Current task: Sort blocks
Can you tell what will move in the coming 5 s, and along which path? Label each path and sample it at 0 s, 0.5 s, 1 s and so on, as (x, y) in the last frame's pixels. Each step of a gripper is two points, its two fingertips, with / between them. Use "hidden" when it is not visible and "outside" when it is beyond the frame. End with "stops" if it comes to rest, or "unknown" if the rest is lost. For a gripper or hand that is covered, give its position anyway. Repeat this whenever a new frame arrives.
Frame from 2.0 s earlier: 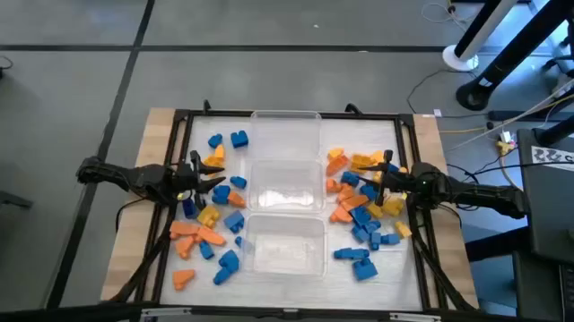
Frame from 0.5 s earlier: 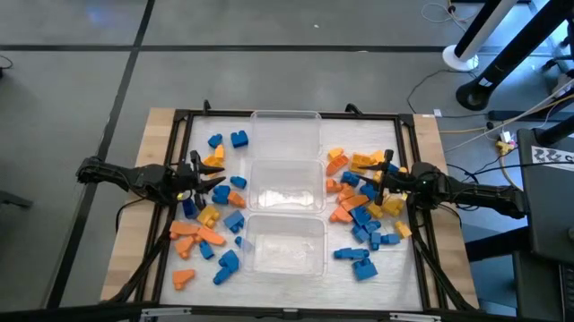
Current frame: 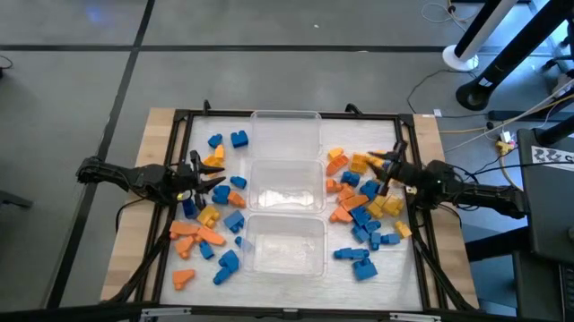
small blue block: (350, 179) (350, 179) (350, 179) (350, 179) (350, 179) (350, 179) (350, 179) (350, 179) (350, 179) (349, 178) (346, 160)
robot's right gripper: (364, 158)/(368, 151) (380, 135)/(385, 128) (360, 133)/(363, 125) (358, 158)/(360, 144) (359, 181)/(360, 169) (359, 182)/(359, 171) (354, 183)/(355, 173) (350, 184)/(352, 174) (353, 183)/(354, 174) (352, 183)/(353, 177) (358, 171)/(359, 164)

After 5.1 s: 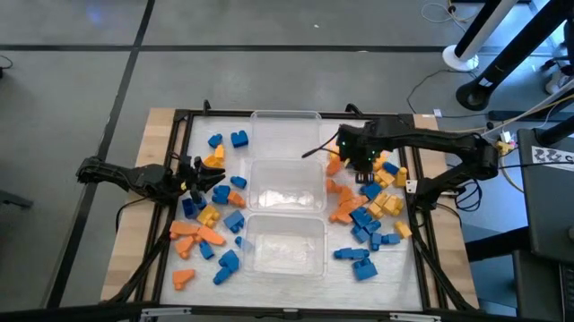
small blue block: (345, 154) (311, 130) (296, 135) (292, 143) (290, 148) stops
robot's left gripper: (225, 171)/(225, 176) (225, 170)/(225, 175) (225, 171)/(225, 175) (226, 181)/(224, 184) (223, 185)/(221, 188) (219, 195)/(221, 199) (223, 196)/(225, 201) (227, 197)/(228, 203) (232, 199)/(233, 205) stops
robot's right gripper: (358, 166)/(358, 158) (317, 135)/(318, 127) (303, 142)/(304, 133) (304, 144)/(304, 131) (299, 130)/(299, 115) (310, 129)/(309, 114) (310, 128)/(309, 113) (310, 128)/(309, 113) (313, 129)/(312, 113) stops

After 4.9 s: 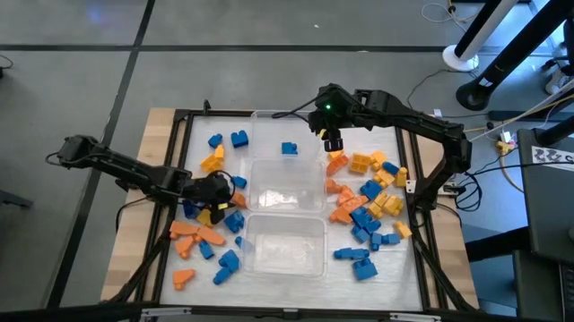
small orange block: (238, 200) (238, 200) (239, 199) (238, 196) (230, 186) (250, 174) (263, 182) (305, 201) stops
yellow square block: (360, 164) (360, 164) (360, 164) (360, 164) (360, 164) (360, 164) (360, 164) (360, 164) (360, 164) (360, 161) (359, 148)
robot's left gripper: (234, 199)/(236, 205) (237, 199)/(238, 205) (240, 202)/(240, 203) (236, 200)/(236, 200) (224, 187)/(224, 187) (246, 178)/(246, 178) (258, 180)/(258, 183) (259, 171)/(260, 178) (258, 171)/(260, 177) (252, 165)/(253, 171) (236, 159)/(238, 164)
robot's right gripper: (317, 128)/(316, 113) (317, 128)/(316, 113) (317, 128)/(316, 113) (317, 128)/(316, 113) (335, 137)/(334, 122) (354, 148)/(353, 134) (368, 158)/(367, 146) (367, 160)/(367, 149) (365, 163)/(365, 152) (368, 159)/(368, 158) (363, 143)/(363, 143)

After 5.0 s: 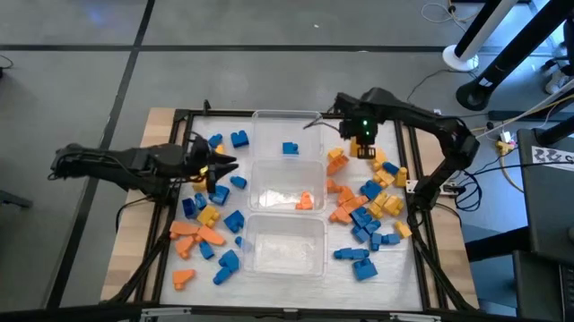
yellow square block: (359, 148) (329, 143) (317, 192) (312, 210) (306, 227) (300, 244) (297, 248) stops
large yellow block: (213, 165) (213, 165) (213, 165) (213, 165) (213, 165) (213, 165) (210, 169) (209, 167) (219, 171) (235, 182) (260, 226)
robot's left gripper: (236, 159)/(238, 164) (221, 153)/(225, 157) (206, 148)/(211, 152) (208, 153)/(213, 157) (208, 157)/(213, 161) (205, 157)/(210, 161) (206, 159)/(208, 161) (206, 159)/(206, 160) (216, 151)/(216, 151) (242, 175)/(242, 175) (272, 220)/(272, 221)
robot's right gripper: (363, 143)/(363, 143) (329, 142)/(329, 141) (314, 188)/(313, 187) (304, 218)/(303, 217) (303, 219)/(302, 218) (298, 233)/(297, 231) (299, 235)/(297, 232) (316, 231)/(310, 222) (323, 203)/(319, 195) (339, 147)/(338, 137) (352, 121)/(354, 112)

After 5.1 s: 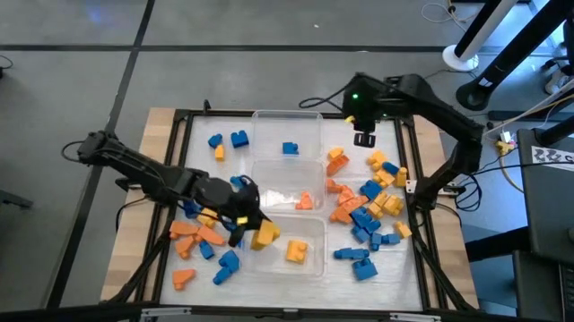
large yellow block: (265, 234) (267, 240) (267, 241) stops
long orange block: (337, 165) (337, 165) (337, 165) (337, 166) (337, 166) (336, 166) hidden hidden (316, 167) (301, 185) (288, 190)
robot's left gripper: (273, 225)/(273, 226) (275, 227)/(274, 234) (274, 225)/(271, 235) (274, 225)/(271, 235) (274, 225)/(271, 235) (274, 224)/(271, 234) (276, 223)/(274, 233) (261, 185)/(260, 195) (226, 170)/(229, 177) (201, 199)/(206, 202) (188, 206)/(194, 210)
robot's right gripper: (356, 125)/(357, 117) (365, 159)/(363, 152) (348, 168)/(345, 162) (345, 168)/(342, 161) (345, 168)/(343, 161) (340, 171)/(339, 165) (348, 170)/(347, 169) (353, 154)/(353, 154) (324, 166)/(324, 165) (305, 191)/(305, 189) (298, 197)/(298, 196)

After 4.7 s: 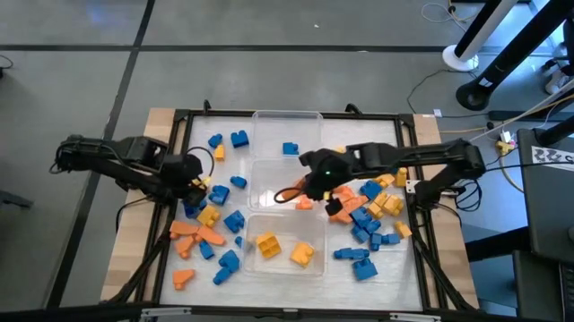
long orange block: (293, 191) (284, 190) (275, 190) (266, 190) stops
large blue block: (191, 207) hidden hidden hidden hidden hidden hidden (227, 188) (253, 156) (267, 140) (274, 133)
robot's left gripper: (193, 201)/(198, 205) (188, 210)/(192, 216) (187, 208)/(191, 216) (193, 210)/(197, 218) (188, 210)/(192, 218) (191, 215)/(192, 218) (196, 224)/(196, 224) (226, 200)/(226, 200) (262, 158)/(262, 158) (276, 134)/(276, 135) (280, 137)/(280, 137)
robot's right gripper: (301, 194)/(300, 193) (298, 198)/(297, 195) (301, 196)/(296, 187) (305, 188)/(300, 177) (308, 187)/(303, 177) (313, 186)/(308, 176) (347, 162)/(344, 152) (361, 163)/(360, 153) (353, 187)/(351, 178) (343, 195)/(341, 186) (339, 185)/(338, 176)

